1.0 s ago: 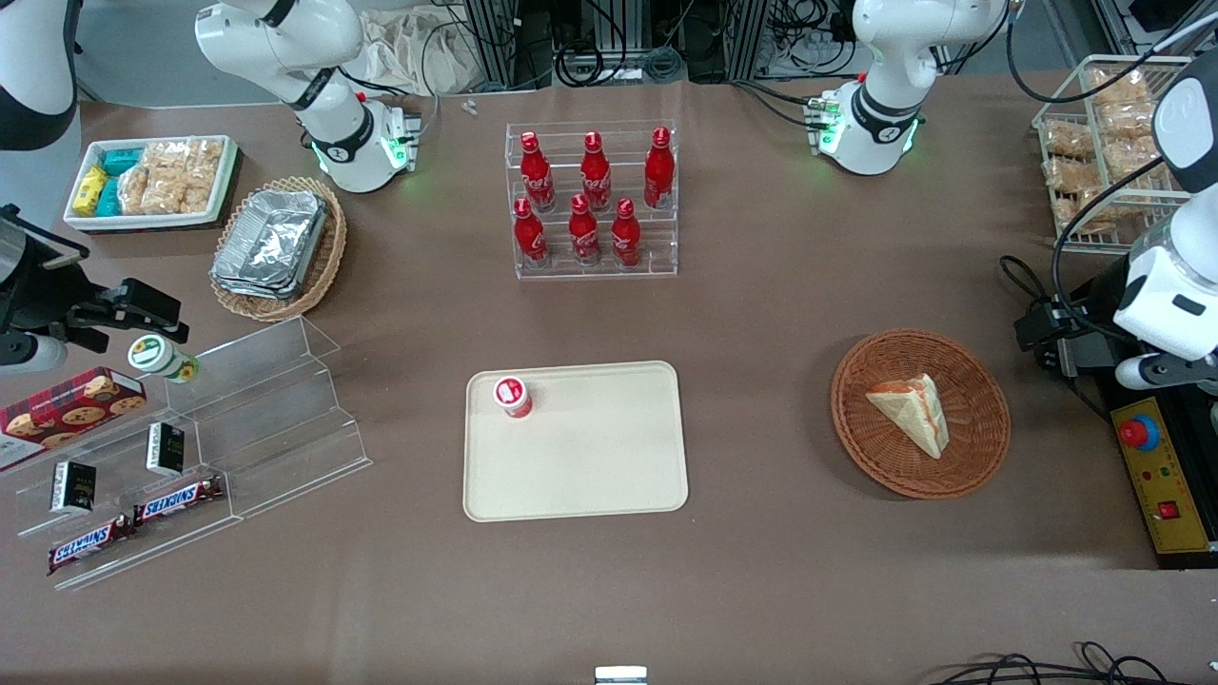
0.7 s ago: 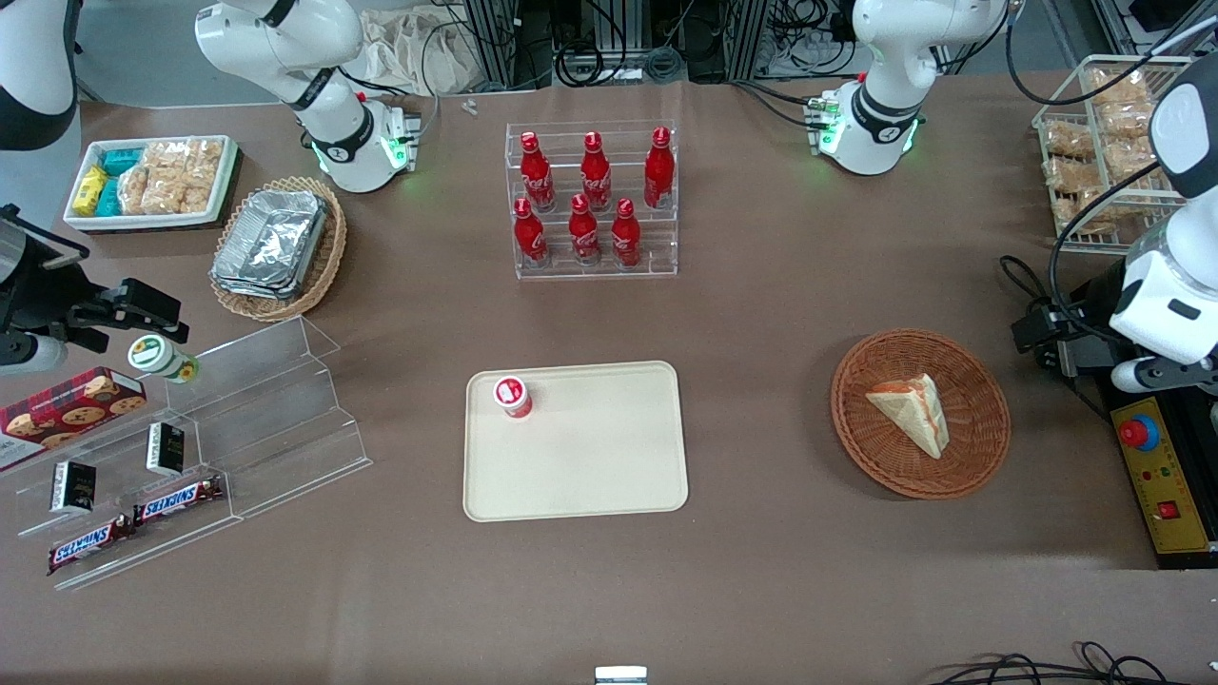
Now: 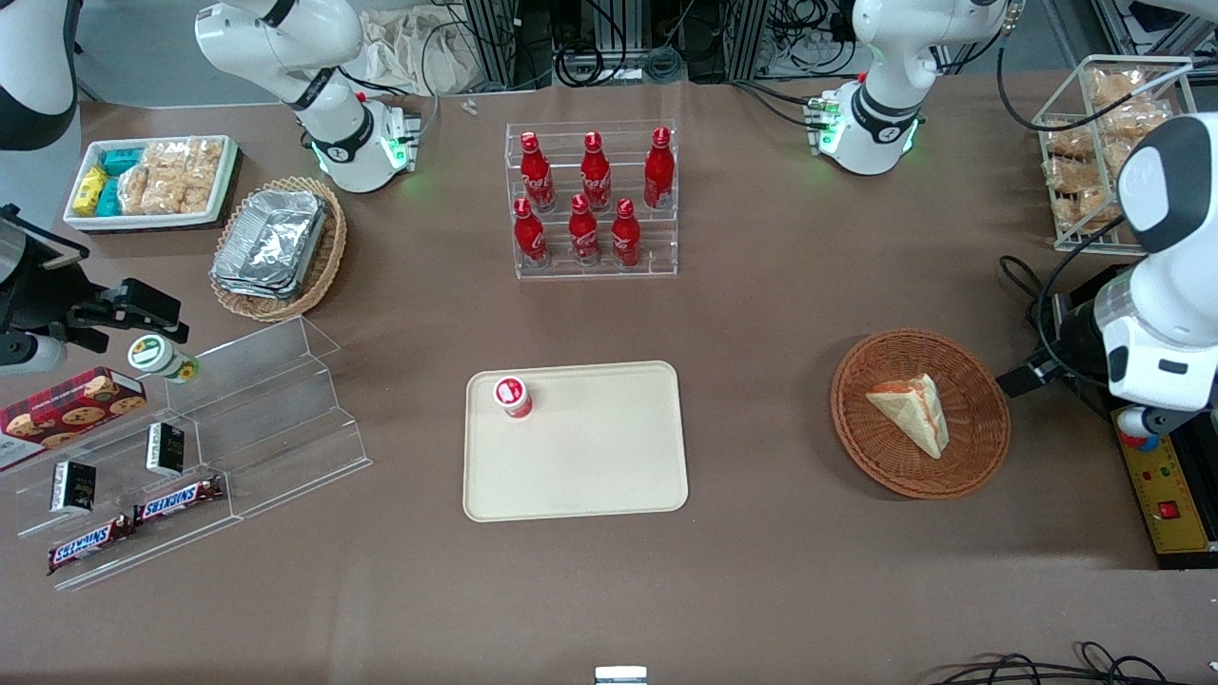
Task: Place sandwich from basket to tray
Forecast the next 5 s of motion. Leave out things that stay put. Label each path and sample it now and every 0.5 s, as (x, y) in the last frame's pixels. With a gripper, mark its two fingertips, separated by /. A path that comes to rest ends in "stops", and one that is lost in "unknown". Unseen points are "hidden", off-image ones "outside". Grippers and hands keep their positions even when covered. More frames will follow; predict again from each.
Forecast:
triangular sandwich: (913, 411) (913, 411) (913, 411) (913, 411) (913, 411) (914, 411) (915, 410) (917, 409) (900, 398) (869, 377) (826, 365)
gripper: (1004, 390)/(1059, 355) (958, 428)/(1001, 388) (924, 442)/(965, 405) (908, 435)/(947, 400) (898, 417)/(935, 385) (896, 416)/(932, 384) (897, 418)/(928, 390) (906, 410)/(915, 402) (941, 392)/(949, 387) (953, 363)/(965, 360) (824, 338)/(836, 337)

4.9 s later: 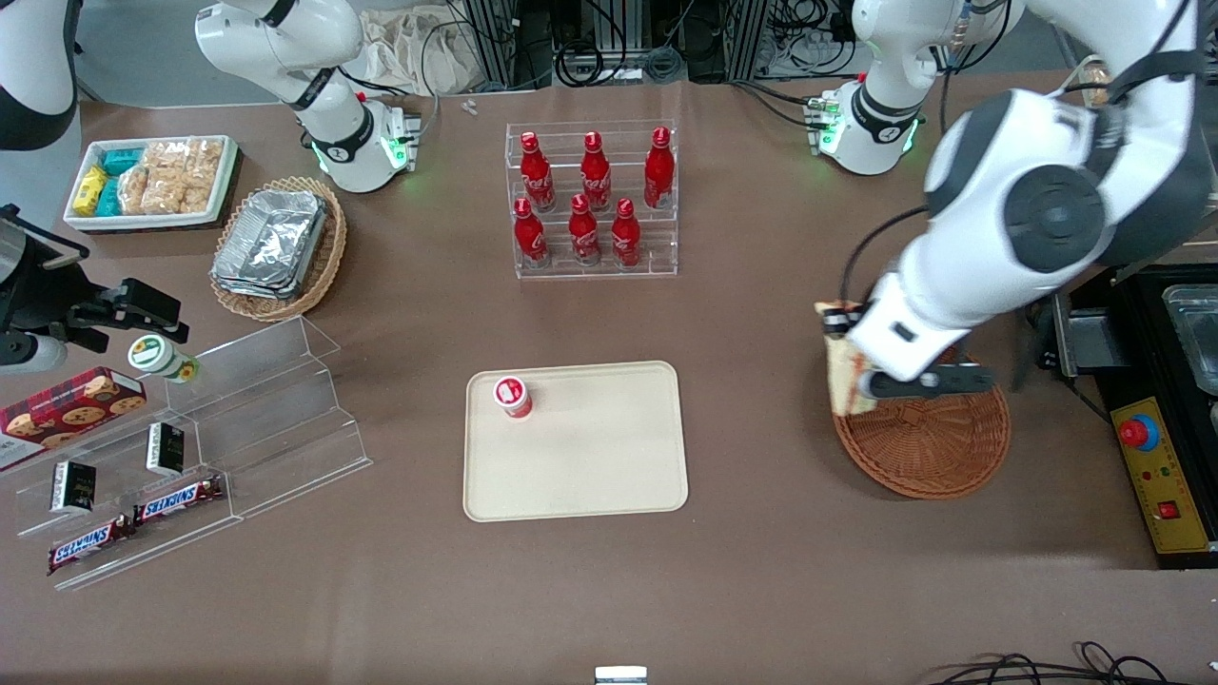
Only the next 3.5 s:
triangular sandwich: (843, 360) (733, 392) (672, 414) (653, 427) stops
gripper: (848, 340)/(860, 340) (728, 363)/(739, 364) (662, 402)/(671, 402) (646, 412)/(655, 412) (635, 420)/(674, 420) (694, 438)/(753, 430) (822, 385)/(886, 373) (935, 316)/(1006, 305)

